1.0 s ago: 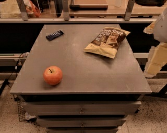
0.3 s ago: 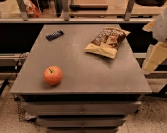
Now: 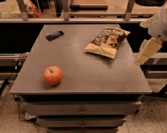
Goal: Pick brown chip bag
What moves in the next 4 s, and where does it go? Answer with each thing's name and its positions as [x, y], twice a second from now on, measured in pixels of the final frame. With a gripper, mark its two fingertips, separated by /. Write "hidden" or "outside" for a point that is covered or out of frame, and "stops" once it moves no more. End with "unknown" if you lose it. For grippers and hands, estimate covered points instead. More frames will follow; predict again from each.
brown chip bag: [108, 42] [108, 42] [108, 42] [108, 42] [108, 42] [107, 40] [109, 36] [112, 31] [114, 25]
robot gripper: [136, 64]/[140, 25] [127, 52]/[137, 23] [117, 47]/[131, 26] [108, 45]/[123, 32] [102, 45]/[116, 37] [105, 42]/[111, 41] [109, 36]/[111, 38] [112, 29]/[114, 31] [115, 22]/[116, 24]

